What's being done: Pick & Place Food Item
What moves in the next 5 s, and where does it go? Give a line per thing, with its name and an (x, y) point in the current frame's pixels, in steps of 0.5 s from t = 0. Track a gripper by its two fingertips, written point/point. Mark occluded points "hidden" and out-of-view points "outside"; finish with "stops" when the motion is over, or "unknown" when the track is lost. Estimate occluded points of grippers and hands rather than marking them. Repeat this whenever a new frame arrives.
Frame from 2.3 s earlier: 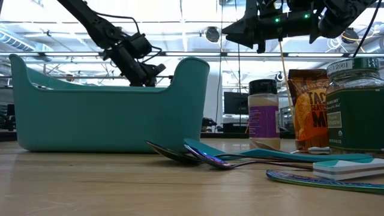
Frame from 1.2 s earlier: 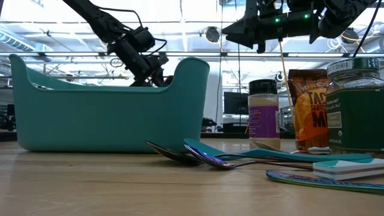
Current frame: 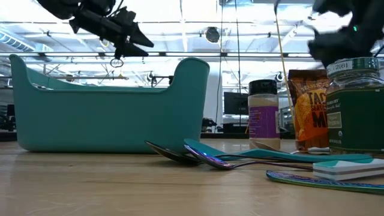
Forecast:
yellow snack packet: hidden hidden hidden hidden hidden hidden (238, 66) (228, 54) (225, 39) (222, 40) (215, 40)
robot's left gripper: (149, 54)/(154, 46) (149, 59)/(155, 50) (150, 58)/(155, 50) (150, 59)/(155, 50) (151, 55)/(157, 46) (152, 54)/(158, 44) (181, 39)/(185, 25) (207, 41)/(209, 26) (214, 27)/(210, 12) (215, 27)/(213, 13) (213, 25)/(213, 20)
robot's right gripper: (328, 95)/(337, 100) (356, 123)/(368, 125) (359, 133)/(366, 133) (325, 126)/(325, 126) (279, 95)/(279, 95) (251, 61)/(251, 61) (238, 50)/(238, 50) (226, 29)/(226, 29) (226, 15)/(226, 15) (220, 20)/(220, 20) (220, 23)/(220, 23)

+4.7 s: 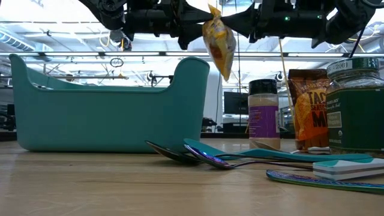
yellow snack packet: (220, 42) (211, 38) (172, 53) (151, 82) (142, 90) (141, 96) hidden hidden hidden hidden hidden
robot's left gripper: (214, 27)/(213, 17) (204, 16)/(204, 15) (167, 34)/(167, 34) (143, 70)/(143, 70) (141, 70)/(141, 70) (141, 78)/(141, 78) (142, 75)/(142, 76) (152, 99)/(152, 99) (156, 100)/(155, 101) (159, 90)/(159, 91) (151, 87)/(152, 91)
robot's right gripper: (220, 22)/(220, 22) (221, 22)/(222, 24) (229, 21)/(229, 27) (229, 26)/(229, 30) stops

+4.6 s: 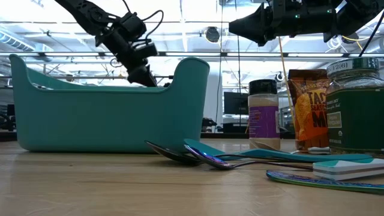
purple-label spice bottle: (264, 116) (264, 116) (264, 116) (264, 116) (264, 116) (266, 121) (272, 133) (270, 136) stops
orange taco seasoning packet: (313, 110) (313, 110) (313, 110) (313, 110) (313, 110) (312, 111) (312, 111) (312, 112) (315, 111) (317, 111) (322, 111)
robot's left gripper: (158, 87)/(158, 89) (152, 81)/(153, 85) (142, 41)/(139, 36) (134, 55)/(132, 46) (139, 54)/(140, 46) (143, 51)/(143, 42) (146, 49)/(145, 39) stops
robot's right gripper: (229, 27)/(229, 31) (229, 27)/(229, 31) (238, 29)/(238, 33) (259, 38)/(252, 50) (258, 63)/(250, 75) (261, 81)/(253, 90) (261, 87)/(254, 93) (250, 90)/(253, 96) (253, 120)/(260, 125) (240, 114)/(246, 124) (238, 106)/(226, 112)

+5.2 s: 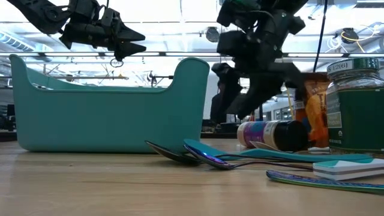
purple-label spice bottle: (272, 136) (271, 136) (261, 127) (252, 118) (243, 109) (222, 60) (219, 59) (219, 66) (219, 66) (218, 66) (216, 60)
orange taco seasoning packet: (324, 112) (330, 112) (334, 112) (337, 113) (341, 113) stops
robot's left gripper: (147, 48)/(146, 38) (147, 48)/(146, 38) (147, 48)/(146, 38) (147, 48)/(146, 38) (147, 48)/(146, 38) (147, 45)/(146, 34) (168, 32)/(165, 18) (209, 39)/(208, 29) (212, 54)/(213, 48) (212, 53)/(213, 47) (216, 47)/(217, 43)
robot's right gripper: (241, 116)/(223, 111) (252, 119)/(231, 106) (278, 120)/(251, 108) (272, 142)/(246, 133) (247, 113)/(238, 107) (214, 56)/(214, 58) (215, 59)/(216, 62) (216, 70)/(217, 73) (215, 70)/(216, 72) (213, 66)/(215, 69) (212, 63)/(214, 66)

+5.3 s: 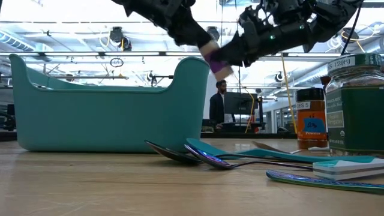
purple-label spice bottle: (215, 57) (169, 73) (142, 83) hidden hidden hidden hidden hidden hidden hidden hidden
robot's left gripper: (206, 46)/(207, 41) (160, 56)/(163, 52) (129, 77)/(133, 74) (114, 97)/(120, 96) (117, 107)/(123, 106) (115, 106)/(126, 107) (123, 94)/(134, 93) (143, 81)/(151, 76) (159, 68)/(167, 61) (162, 65)/(170, 57) (162, 65)/(170, 57)
robot's right gripper: (213, 59)/(215, 64) (217, 56)/(220, 63) (219, 60)/(221, 66) (217, 57)/(220, 64) (218, 57)/(220, 65) (218, 57)/(220, 65) (218, 59)/(221, 66) (226, 60)/(227, 68) (288, 62)/(285, 70) (311, 86)/(305, 92) (308, 95)/(302, 101)

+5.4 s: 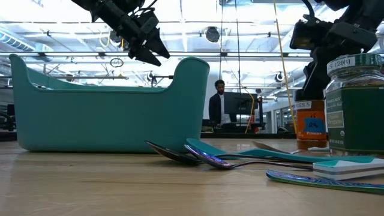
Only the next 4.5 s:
orange spice bottle with blue tape: (311, 119) (278, 91) (245, 68) (230, 54) (222, 48) (223, 50) (223, 50) (223, 32) (227, 23) (227, 25)
robot's left gripper: (162, 65)/(170, 58) (167, 64)/(175, 56) (208, 57)/(210, 45) (221, 62)/(223, 53) (219, 66)/(222, 57) (220, 66)/(222, 56) (222, 62)/(223, 57) (224, 44)/(224, 38) (229, 29)/(229, 22) (231, 37)/(231, 30)
robot's right gripper: (304, 95)/(301, 99) (275, 68)/(274, 75) (247, 50)/(248, 55) (229, 31)/(229, 38) (227, 29)/(227, 36) (228, 32)/(228, 38) (228, 31)/(228, 38) (245, 21)/(244, 30) (239, 21)/(241, 32) (221, 22)/(224, 35)

